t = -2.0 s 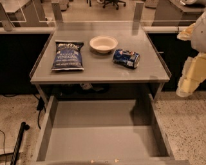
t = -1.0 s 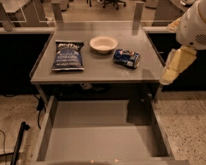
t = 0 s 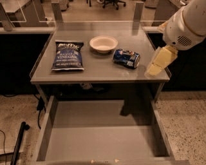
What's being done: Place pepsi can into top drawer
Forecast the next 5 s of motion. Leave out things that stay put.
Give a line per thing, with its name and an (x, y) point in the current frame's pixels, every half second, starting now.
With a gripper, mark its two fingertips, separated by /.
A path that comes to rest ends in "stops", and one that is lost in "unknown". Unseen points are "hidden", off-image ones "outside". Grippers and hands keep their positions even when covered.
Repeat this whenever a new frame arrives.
blue Pepsi can: (127, 58) (127, 58) (127, 58) (127, 58) (127, 58) (126, 58) (126, 58) (125, 58) (123, 58) (121, 57) (122, 53)
robot gripper with yellow fingers: (149, 76)/(158, 29) (142, 76)/(152, 31) (131, 77)/(140, 38) (126, 75)/(137, 40) (122, 71)/(135, 40) (120, 72)/(134, 43) (120, 77)/(133, 48) (120, 75)/(131, 50) (121, 71)/(128, 53) (121, 67)/(126, 53) (123, 65)/(128, 49)

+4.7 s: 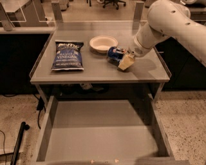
blue Pepsi can: (120, 56) (123, 52) (132, 56) (147, 69) (151, 80) (143, 86) (132, 95) (125, 101) (123, 106) (120, 112) (118, 117)
robot gripper with yellow fingers: (120, 67)/(125, 53) (124, 65)/(129, 47) (134, 71)/(140, 50) (148, 87)/(155, 63) (151, 97)/(158, 73) (145, 103)/(151, 78) (135, 112)/(140, 88) (127, 116)/(132, 95) (124, 120)/(129, 100) (121, 126)/(126, 106) (118, 130)/(123, 111)

